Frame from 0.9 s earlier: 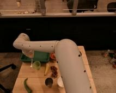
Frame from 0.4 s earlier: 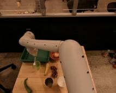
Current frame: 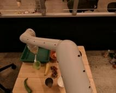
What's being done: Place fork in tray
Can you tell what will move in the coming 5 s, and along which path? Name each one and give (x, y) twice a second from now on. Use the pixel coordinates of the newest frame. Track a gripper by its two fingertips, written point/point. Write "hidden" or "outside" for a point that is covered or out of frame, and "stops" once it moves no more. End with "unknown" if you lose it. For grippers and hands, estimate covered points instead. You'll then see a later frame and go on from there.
silver fork: (36, 56) (36, 54) (37, 54) (39, 54) (40, 53) (41, 53) stops
robot gripper: (35, 54)/(36, 52) (36, 52)/(36, 51) (37, 51)/(38, 50) (39, 51)/(40, 50) (40, 50)/(41, 49) (41, 51)/(42, 50) stops

